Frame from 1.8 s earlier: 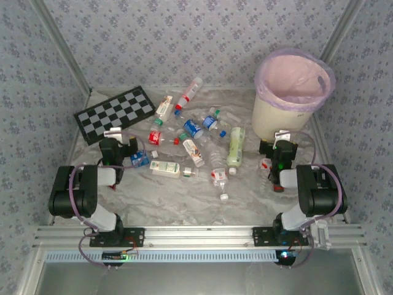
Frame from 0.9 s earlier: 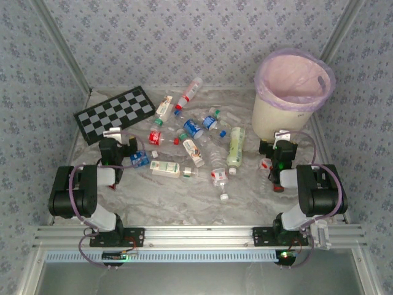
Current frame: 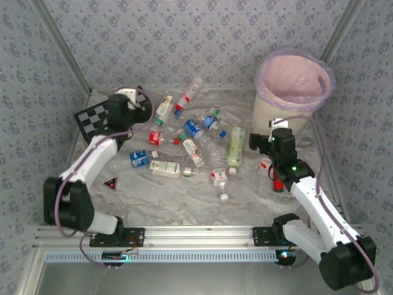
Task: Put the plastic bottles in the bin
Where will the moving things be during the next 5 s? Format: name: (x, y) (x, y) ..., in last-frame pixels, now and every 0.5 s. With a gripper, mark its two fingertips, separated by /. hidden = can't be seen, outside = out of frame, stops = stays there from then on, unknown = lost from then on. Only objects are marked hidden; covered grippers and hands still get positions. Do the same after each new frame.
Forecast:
green-capped tea bottle with picture label: (164, 109) (164, 109) (164, 109) (172, 91) (188, 104) (204, 121) (238, 95) (283, 76) hidden hidden hidden
robot's left gripper: (127, 105)/(148, 105) (151, 119)/(167, 121) (157, 126)/(165, 127) (156, 104)/(164, 106) (183, 136)/(189, 141) (191, 139)/(196, 145) (187, 132)/(199, 146) (175, 140)/(190, 150) (168, 145)/(184, 153) (168, 148)/(185, 154) (173, 128)/(192, 135)
robot's right gripper: (256, 134)/(280, 136) (245, 161)/(268, 160) (248, 163)/(266, 162) (237, 145)/(250, 146) (209, 114)/(224, 115) (210, 109)/(222, 111) (244, 86)/(256, 87) (303, 54)/(322, 56) (285, 81)/(299, 82) (275, 95)/(293, 97) (288, 73)/(316, 78)

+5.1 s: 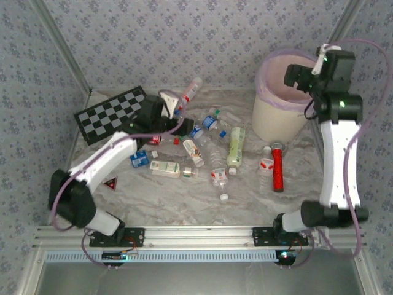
red-capped bottle with red and white label: (190, 93) (189, 93) (189, 93) (190, 93) (190, 100) (189, 101) (186, 100) (181, 97) (176, 89) (187, 119) (195, 128)
robot's left gripper: (172, 117)/(191, 123) (171, 97)/(189, 100) (174, 104)/(189, 105) (176, 106)/(182, 107) (174, 99)/(178, 100) (172, 84)/(189, 90) (174, 104)/(191, 108) (172, 109)/(180, 110) (172, 106)/(177, 107) (179, 137)/(184, 139) (188, 149)/(192, 152)
robot's right gripper: (294, 71)/(323, 77) (265, 117)/(288, 120) (260, 138)/(281, 141) (261, 142)/(282, 146) (260, 138)/(279, 143) (250, 130)/(267, 135) (253, 137)/(271, 142) (253, 138)/(271, 143) (253, 136)/(269, 140) (223, 121)/(239, 125) (203, 119)/(218, 121)

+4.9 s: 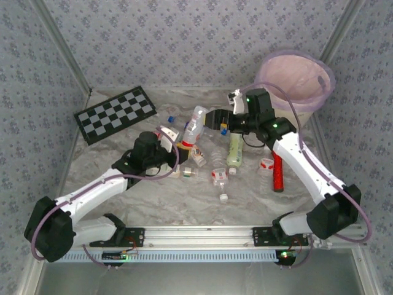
red-capped bottle with red and white label: (193, 127) (202, 132) (241, 98) hidden hidden hidden hidden hidden hidden hidden hidden
square bottle with white and green label: (172, 169) (172, 169) (172, 169) (172, 169) (172, 169) (172, 169) (172, 169) (172, 169) (172, 169) (174, 162) (195, 136)
robot's left gripper: (186, 147)/(190, 150) (192, 150)/(196, 153) (178, 143)/(195, 152) (152, 158)/(173, 153) (152, 164)/(170, 156) (154, 167)/(170, 156) (154, 169)/(170, 157) (171, 179)/(181, 166) (185, 179)/(191, 167) (190, 175)/(193, 170) (196, 159)/(203, 158)
robot's right gripper: (205, 120)/(220, 123) (205, 118)/(213, 119) (244, 88)/(254, 88) (305, 55)/(320, 58) (280, 78)/(292, 78) (272, 86)/(282, 88) (274, 82)/(298, 86) (284, 82)/(308, 88) (278, 95)/(299, 102) (276, 100)/(297, 107) (248, 119)/(262, 119)

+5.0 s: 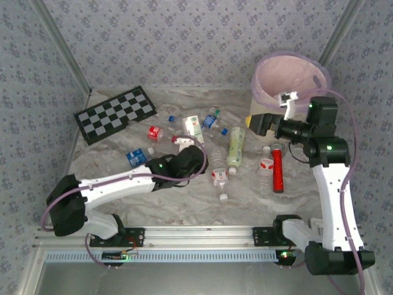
square bottle with white and green label: (195, 136) (209, 138) (214, 142) (239, 119) (277, 93) hidden hidden hidden hidden hidden hidden
robot's left gripper: (196, 159)/(204, 158) (203, 158)/(208, 162) (209, 165)/(212, 169) (195, 154)/(209, 166) (170, 151)/(190, 159) (164, 156)/(185, 161) (164, 159)/(185, 163) (163, 159)/(183, 163) (152, 162)/(174, 162) (129, 168)/(149, 156) (135, 170)/(141, 150)
robot's right gripper: (247, 119)/(261, 120) (224, 134)/(235, 131) (219, 130)/(225, 127) (234, 111)/(242, 108) (300, 63)/(316, 65) (288, 78)/(301, 79) (275, 93)/(287, 93) (267, 99)/(285, 101) (278, 80)/(302, 83) (283, 86)/(310, 91) (261, 110)/(284, 114)

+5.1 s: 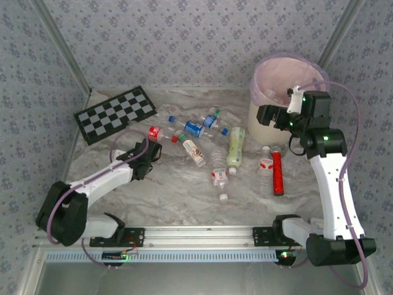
white-capped bottle with blue label: (130, 160) (130, 160) (125, 150) (128, 139) (179, 148) (201, 150) (206, 148) (228, 126) hidden hidden hidden
robot's left gripper: (137, 169)/(141, 149) (136, 167)/(138, 147) (132, 164)/(134, 152) (134, 143)/(142, 136) (182, 155)/(189, 158) (196, 158)/(202, 163) (200, 158)/(206, 163) (202, 155)/(212, 164) (186, 150)/(202, 159) (175, 156)/(194, 160) (174, 158)/(193, 161)
robot's right gripper: (262, 111)/(285, 114) (262, 121)/(285, 124) (257, 131)/(278, 135) (249, 132)/(265, 134) (223, 121)/(236, 125) (208, 123)/(220, 126) (209, 127)/(219, 131) (215, 124)/(224, 127) (308, 60)/(324, 64) (295, 63)/(307, 66) (279, 87)/(289, 89)

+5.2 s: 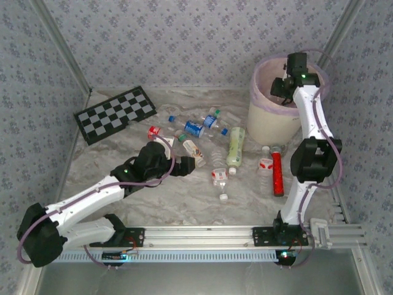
white-capped water bottle with red label: (265, 170) (265, 170) (265, 170) (265, 170) (263, 168) (260, 165) (256, 162) (268, 134) (279, 107) (291, 79) (278, 89)
robot's left gripper: (175, 158)/(194, 160) (175, 159)/(194, 162) (176, 162)/(194, 164) (176, 161)/(194, 162) (175, 160)/(194, 160) (175, 160)/(194, 160) (175, 159)/(194, 160) (175, 159)/(194, 159) (169, 159)/(188, 159) (162, 161)/(181, 160) (161, 163)/(180, 161)
robot's right gripper: (276, 91)/(286, 93) (270, 92)/(291, 97) (294, 77)/(322, 85) (260, 145)/(280, 148) (261, 163)/(279, 169) (257, 165)/(270, 170) (251, 158)/(261, 160) (252, 117)/(262, 117) (296, 63)/(307, 65) (290, 74)/(298, 74) (280, 93)/(286, 94)

